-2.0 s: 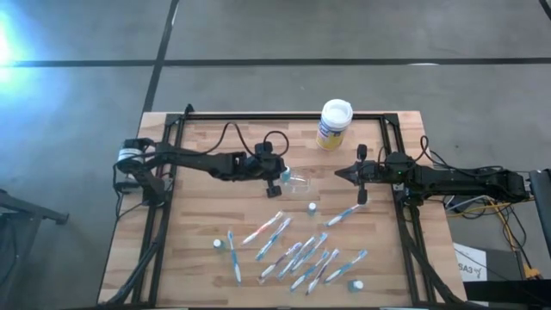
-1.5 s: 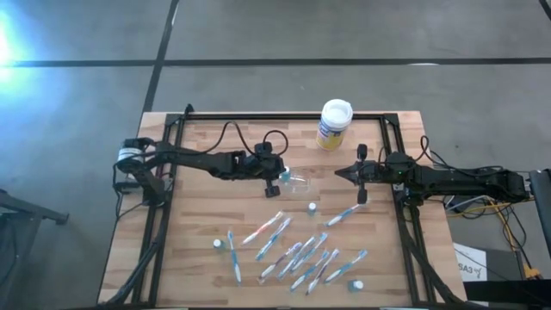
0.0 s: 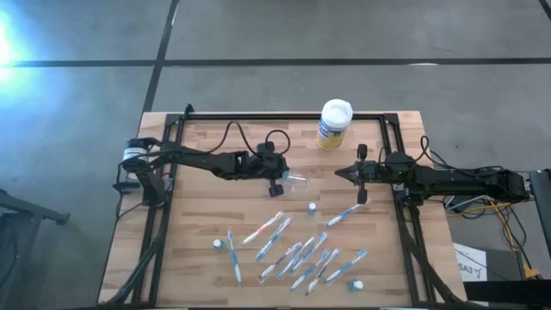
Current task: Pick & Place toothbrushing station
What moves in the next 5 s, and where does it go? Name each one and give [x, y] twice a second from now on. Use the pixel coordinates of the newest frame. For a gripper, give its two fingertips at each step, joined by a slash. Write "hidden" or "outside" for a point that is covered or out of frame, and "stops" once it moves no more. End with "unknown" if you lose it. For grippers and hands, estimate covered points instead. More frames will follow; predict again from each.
robot's left gripper: [289, 167]/[289, 167] [288, 167]/[288, 167] [288, 165]/[288, 167] [283, 161]/[283, 162] [249, 163]/[249, 164] [251, 171]/[251, 171] [257, 174]/[257, 175] [261, 178]/[261, 178] [263, 181]/[264, 181] stops
robot's right gripper: [335, 173]/[335, 172] [335, 173]/[335, 173] [335, 173]/[335, 173] [334, 173]/[334, 173] [329, 177]/[329, 177] [319, 178]/[319, 178] [312, 178]/[312, 178] [309, 176]/[309, 176] stops

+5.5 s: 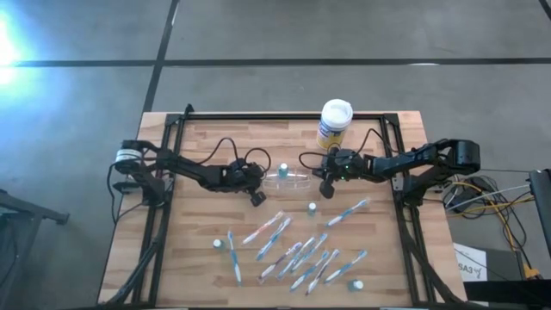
robot's left gripper: [265, 180]/[266, 181] [265, 180]/[265, 180] [259, 181]/[259, 182] [252, 175]/[252, 175] [239, 175]/[239, 176] [238, 182]/[238, 182] stops
robot's right gripper: [310, 174]/[310, 173] [310, 174]/[310, 174] [312, 175]/[312, 175] [321, 172]/[321, 172] [328, 194]/[328, 193] [327, 214]/[328, 208] [320, 219]/[324, 204] [315, 220]/[321, 205] [311, 217]/[317, 203] [308, 214]/[315, 201] [310, 210]/[312, 205]

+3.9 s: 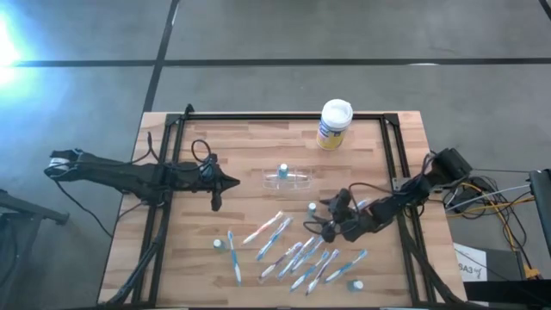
small teal bottle with white cap: [312, 209] [311, 209] [311, 208] [309, 206] [304, 203] [302, 212] [305, 228] [305, 228] [305, 229] [304, 228] [304, 220]
robot's left gripper: [239, 180]/[240, 181] [239, 180]/[240, 181] [239, 180]/[240, 181] [240, 179]/[240, 181] [244, 179]/[244, 180] [250, 182]/[250, 182] stops
robot's right gripper: [312, 216]/[318, 202] [308, 214]/[315, 201] [310, 210]/[313, 204] [305, 212]/[306, 210] [307, 199]/[307, 197] [309, 214]/[309, 214] [306, 220]/[306, 219] [311, 234]/[311, 219] [307, 237]/[308, 220] [307, 231]/[307, 225] [306, 223]/[306, 220]

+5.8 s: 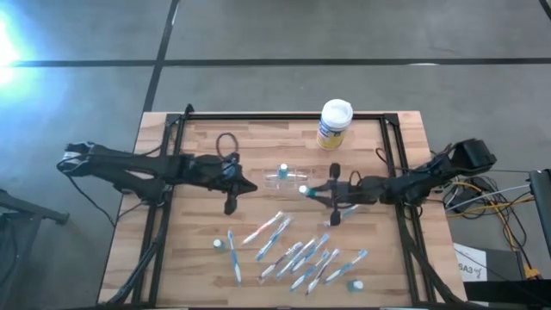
small teal bottle with white cap: [307, 191] [306, 191] [305, 191] [304, 190] [304, 190] [303, 189] [302, 189] [295, 187] [284, 177] [285, 174] hidden
robot's left gripper: [258, 186]/[258, 187] [290, 179]/[290, 185] [298, 180]/[299, 195] [298, 176]/[299, 189] [299, 181]/[299, 187] [299, 183]/[300, 189] [299, 182]/[299, 188] [287, 179]/[287, 185] [282, 167]/[281, 173] [284, 167]/[282, 173] [284, 172]/[283, 177]
robot's right gripper: [307, 195]/[307, 192] [303, 195]/[303, 192] [303, 194]/[303, 190] [301, 194]/[302, 190] [301, 193]/[302, 190] [301, 194]/[302, 190] [302, 194]/[302, 185] [309, 195]/[310, 182] [330, 199]/[329, 186] stops

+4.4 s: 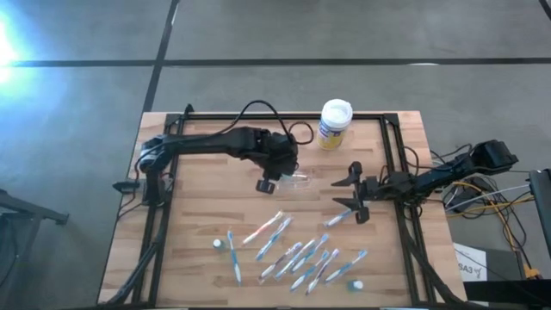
robot's left gripper: [284, 167]/[282, 172] [285, 171]/[283, 176] [284, 172]/[282, 177] [284, 171]/[281, 179] [286, 167]/[282, 178] [290, 161]/[286, 172] [294, 157]/[291, 168] [297, 156]/[296, 156] [292, 162]/[292, 162] [292, 160]/[292, 160] [256, 153]/[256, 153]

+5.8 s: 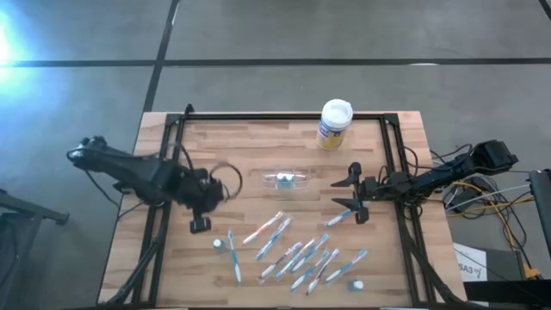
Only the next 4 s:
robot's left gripper: [214, 209]/[214, 209] [225, 238]/[225, 241] [230, 245]/[230, 258] [220, 245]/[220, 259] [215, 235]/[209, 249] [221, 240]/[215, 254] [221, 240]/[215, 253] [221, 241]/[217, 252] [222, 244]/[220, 250]

